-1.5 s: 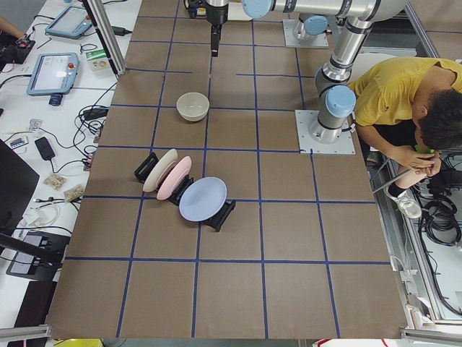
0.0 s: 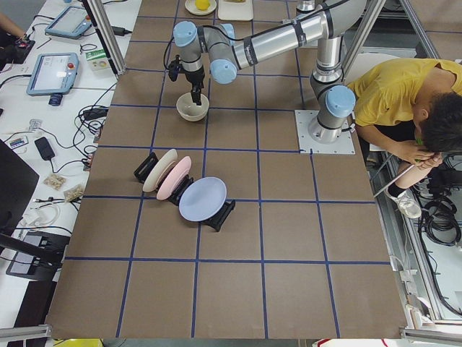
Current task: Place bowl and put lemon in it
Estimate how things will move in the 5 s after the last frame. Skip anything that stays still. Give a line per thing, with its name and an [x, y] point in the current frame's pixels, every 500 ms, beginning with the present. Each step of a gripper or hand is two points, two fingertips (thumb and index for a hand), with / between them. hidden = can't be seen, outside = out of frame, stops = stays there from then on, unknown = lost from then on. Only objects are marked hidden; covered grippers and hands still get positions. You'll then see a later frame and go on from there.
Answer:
cream bowl: [193, 106] [193, 106] [193, 106] [193, 106] [194, 97] [199, 76] [203, 70] [206, 69] [210, 67] stops
yellow lemon: [202, 4] [202, 4] [202, 4] [202, 4] [202, 4] hidden hidden hidden hidden [204, 35] [206, 42]
right gripper: [199, 106]/[195, 100] [195, 114]/[193, 107] [191, 122]/[191, 114] [189, 124]/[191, 118] [192, 111]/[193, 108] [198, 90]/[198, 87] [200, 81]/[201, 78] [200, 78]/[202, 74] [201, 74]/[204, 70] [212, 66]/[211, 61] [218, 62]/[215, 56]
left gripper: outside outside [200, 7]/[205, 4] [200, 7]/[205, 4] [200, 7]/[204, 4] outside outside outside outside [201, 40]/[206, 35] [202, 47]/[207, 42]
human hand on the left: [432, 153]/[432, 160] [430, 153]/[431, 159] [428, 152]/[429, 159] [420, 158]/[420, 165] [413, 162]/[410, 169] [415, 155]/[413, 161] [415, 156]/[414, 162] [416, 160]/[413, 166] [417, 164]/[412, 170] [407, 164]/[403, 169] [401, 164]/[398, 169]
human hand on the right: [424, 160]/[417, 166] [425, 160]/[417, 167] [426, 160]/[417, 167] [425, 159]/[417, 165] [423, 157]/[417, 162] [423, 157]/[417, 163] [423, 156]/[418, 162] [423, 155]/[420, 160] [423, 153]/[422, 159] [413, 158]/[409, 162] [408, 162]/[403, 164]

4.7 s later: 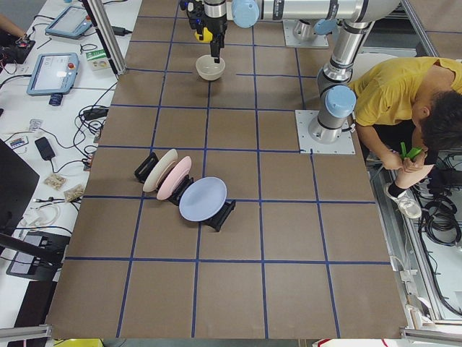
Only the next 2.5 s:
yellow lemon: [204, 35] [207, 47] [209, 60] [211, 67] stops
left gripper: [201, 40]/[206, 35] [203, 53]/[208, 47] [205, 65]/[209, 59] [206, 65]/[209, 59] [204, 53]/[207, 47] [202, 40]/[206, 34]

